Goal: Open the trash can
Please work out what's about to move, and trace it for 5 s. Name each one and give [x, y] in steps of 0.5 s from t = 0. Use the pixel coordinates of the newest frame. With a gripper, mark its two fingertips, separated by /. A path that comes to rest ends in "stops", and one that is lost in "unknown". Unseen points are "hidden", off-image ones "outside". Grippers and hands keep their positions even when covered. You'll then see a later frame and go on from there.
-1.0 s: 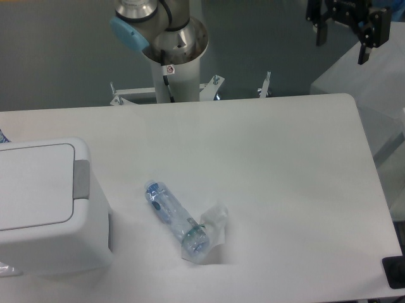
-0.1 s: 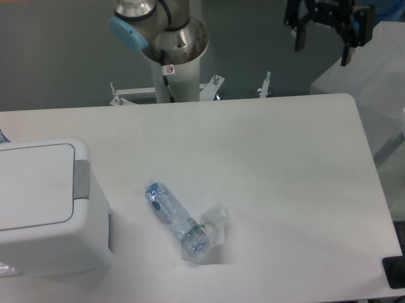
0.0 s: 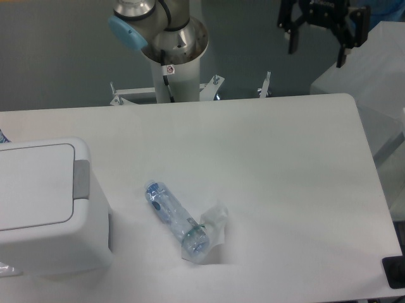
gripper: [338, 62]/[292, 50] [311, 80]/[262, 71] [272, 103]/[221, 96] [207, 133]/[156, 126] [175, 161]/[123, 163] [153, 176]/[104, 180] [143, 182]/[94, 184] [141, 184]/[92, 187] stops

